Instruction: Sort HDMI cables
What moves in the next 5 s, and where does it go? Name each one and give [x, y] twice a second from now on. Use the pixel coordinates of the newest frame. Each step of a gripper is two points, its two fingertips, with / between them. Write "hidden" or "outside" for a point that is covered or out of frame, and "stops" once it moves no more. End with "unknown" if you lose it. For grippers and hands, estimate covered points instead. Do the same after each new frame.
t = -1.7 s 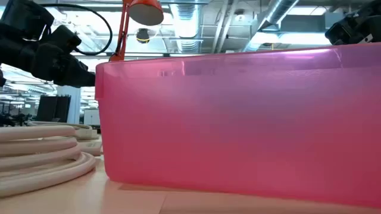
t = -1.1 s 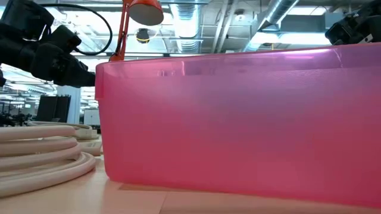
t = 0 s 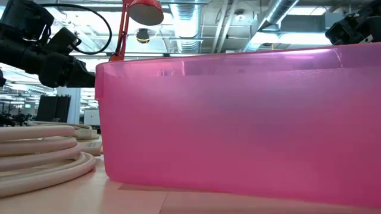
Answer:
robot's left gripper: [107, 86]/[107, 86] [107, 84]/[107, 84] [112, 67]/[112, 66] [118, 53]/[118, 53] [131, 33]/[131, 33] outside outside stops
robot's right gripper: [297, 69]/[297, 69] [297, 68]/[297, 68] [293, 58]/[293, 58] [296, 59]/[296, 59] [315, 65]/[315, 65] [303, 53]/[303, 53] [306, 71]/[306, 71] [301, 87]/[303, 88] [302, 110]/[309, 107] [305, 133]/[309, 129] [311, 144]/[312, 142]

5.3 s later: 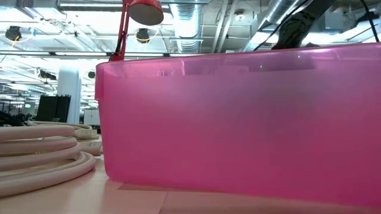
large white coiled cable: hidden hidden hidden [294, 44] [284, 30] [274, 17] [256, 18] [271, 43] hidden [225, 80] hidden
robot's right gripper: [309, 139]/[309, 138] [294, 100]/[295, 100] [295, 54]/[296, 55] [282, 23]/[283, 24] [279, 1]/[279, 3] outside outside outside/[266, 4] [240, 81]/[241, 83] [223, 38]/[226, 56] outside

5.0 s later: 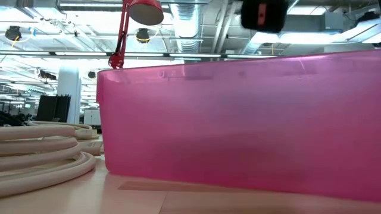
robot's right gripper: outside [269, 27]/[271, 32] [278, 60]/[281, 61] [290, 88]/[292, 88] [295, 91]/[296, 91] [291, 91]/[295, 91] [270, 93]/[279, 94] [284, 122]/[292, 124] [284, 133]/[292, 134] [284, 133]/[288, 134] [288, 146]/[291, 146]

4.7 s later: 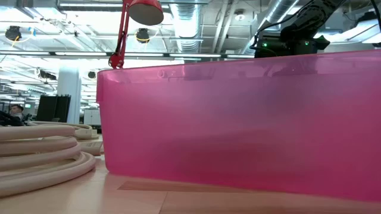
gray coiled cable: hidden hidden hidden [307, 47] [348, 26] [372, 42] hidden hidden hidden hidden hidden
robot's right gripper: [284, 133]/[288, 134] [282, 147]/[282, 147] [281, 101]/[281, 101] [312, 50]/[312, 50] [371, 36]/[371, 36] outside outside outside outside outside/[334, 4] [263, 28]/[264, 35]

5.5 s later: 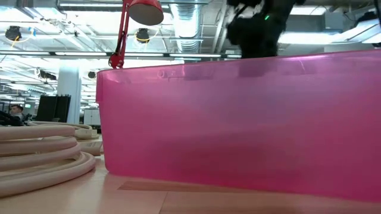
robot's right gripper: [237, 84]/[243, 89] [216, 115]/[222, 116] [216, 132]/[221, 130] [214, 140]/[219, 140] [216, 137]/[216, 137] [215, 80]/[216, 80] [231, 11]/[232, 13] [236, 8]/[236, 10] [211, 44]/[212, 47] [202, 99]/[204, 101] [205, 117]/[207, 120]

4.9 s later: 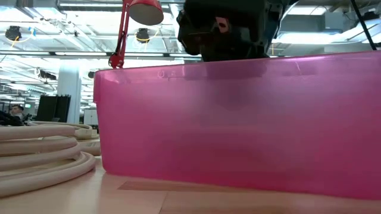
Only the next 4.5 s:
robot's right gripper: [206, 123]/[207, 124] [201, 63]/[207, 83] outside outside outside outside outside outside outside outside

